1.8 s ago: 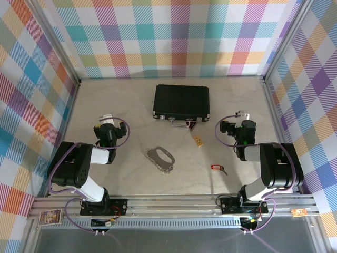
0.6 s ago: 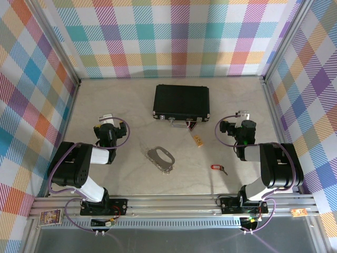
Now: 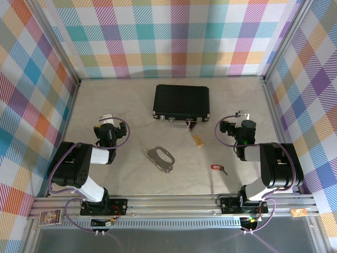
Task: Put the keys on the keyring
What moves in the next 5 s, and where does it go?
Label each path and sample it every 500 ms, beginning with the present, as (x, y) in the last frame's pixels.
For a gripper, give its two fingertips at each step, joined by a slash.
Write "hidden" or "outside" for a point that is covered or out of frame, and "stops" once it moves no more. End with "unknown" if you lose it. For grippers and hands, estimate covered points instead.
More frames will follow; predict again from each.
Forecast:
robot's left gripper: (102, 125)/(120, 122) (102, 125)/(120, 122) (102, 125)/(120, 122) (102, 125)/(119, 122) (98, 117)/(117, 113) (129, 133)/(146, 131) (150, 155)/(164, 159) (160, 159)/(171, 163) (158, 153)/(167, 154) stops
robot's right gripper: (224, 120)/(242, 121) (224, 120)/(242, 121) (224, 120)/(242, 121) (225, 120)/(242, 121) (228, 110)/(246, 113) (206, 131)/(223, 133) (199, 152)/(214, 153) (189, 162)/(203, 162) (174, 166)/(182, 164) (171, 167)/(176, 165) (169, 169)/(173, 168)

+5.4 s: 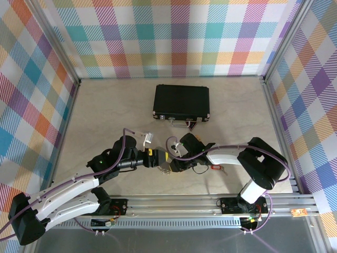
metal keyring plate with rings: (161, 160) (161, 160) (161, 160) (166, 162) (180, 172) (179, 170) (178, 168) (179, 169) (182, 171) stops
robot's left gripper: (159, 153)/(167, 155) (159, 153)/(167, 155) (158, 153)/(166, 154) (155, 151)/(163, 154) (158, 150)/(164, 155) (166, 152)/(168, 161) (173, 158)/(174, 165) (176, 158)/(176, 164) (176, 156)/(177, 162) (180, 156)/(180, 162) (181, 160)/(181, 160)
robot's right gripper: (171, 169)/(173, 168) (172, 170)/(173, 170) (173, 170)/(173, 170) (172, 166)/(172, 166) (176, 162)/(176, 162) (177, 162)/(177, 162) (180, 162)/(180, 162) (183, 162)/(183, 162) stops

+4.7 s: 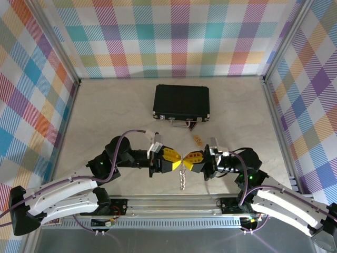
metal keyring plate with rings: (183, 172) (182, 171) (181, 165) (177, 165) (173, 166) (174, 170) (174, 175) (173, 176) (172, 177) (171, 177) (170, 172)
robot's left gripper: (180, 158)/(181, 162) (181, 160)/(181, 160) (180, 160)/(180, 160) (176, 159)/(176, 160) (172, 160)/(172, 160) (173, 166)/(173, 166) (174, 167)/(174, 167) (172, 165)/(172, 166) (171, 166)/(172, 166) (169, 167)/(169, 167) (167, 167)/(168, 168)
robot's right gripper: (184, 161)/(184, 161) (183, 160)/(183, 160) (186, 165)/(186, 153) (190, 162)/(196, 147) (193, 154)/(207, 150) (206, 163)/(221, 166) (208, 165)/(222, 169) (212, 165)/(221, 167) (214, 167)/(220, 169) (215, 168)/(221, 170) (217, 168)/(220, 168)

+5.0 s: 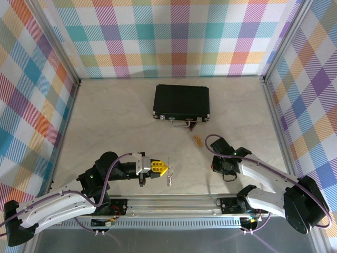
key with red tag: (219, 169) (219, 169) (219, 168) (216, 168) (211, 167) (204, 166) (197, 164) stops
robot's right gripper: (217, 168)/(220, 168) (218, 167)/(220, 168) (218, 166)/(221, 167) (219, 166)/(219, 166) (209, 159)/(209, 159) (200, 165)/(200, 165) (198, 164)/(202, 164) (198, 169)/(206, 168) (197, 167)/(203, 167) (198, 166)/(201, 166) (200, 166)/(200, 166)

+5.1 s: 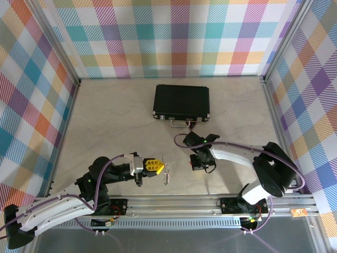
metal keyring plate with rings: (166, 171) (163, 168) (162, 166) (163, 164) (161, 165) stops
key with red tag: (197, 164) (199, 169) (201, 172) (201, 172) hidden hidden hidden (199, 170) (193, 164) (184, 159) hidden
robot's left gripper: (164, 165)/(164, 165) (157, 160)/(157, 160) (160, 158)/(160, 159) (162, 157)/(162, 158) (158, 158)/(158, 158) stops
robot's right gripper: (200, 167)/(200, 167) (202, 173)/(203, 173) (200, 175)/(203, 173) (197, 172)/(206, 169) (197, 176)/(206, 174) (198, 175)/(204, 173) (200, 174)/(203, 174) (201, 173)/(202, 173) (191, 163)/(191, 163) (187, 162)/(187, 162) (195, 174)/(195, 174)

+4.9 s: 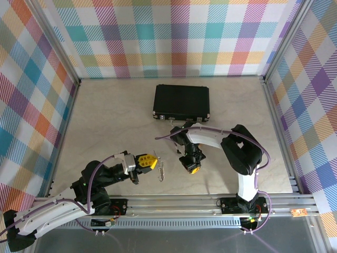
key with red tag: hidden hidden (192, 172) (192, 172) (192, 172) (192, 172) (192, 172) (192, 172) hidden hidden (196, 178)
robot's right gripper: (194, 172)/(194, 172) (195, 175)/(195, 175) (193, 176)/(199, 174) (191, 179)/(199, 175) (189, 176)/(196, 173) (191, 177)/(195, 175) (192, 177)/(194, 176) (192, 176)/(192, 176) (196, 180)/(196, 180) (198, 183)/(198, 183) (195, 185)/(199, 183)

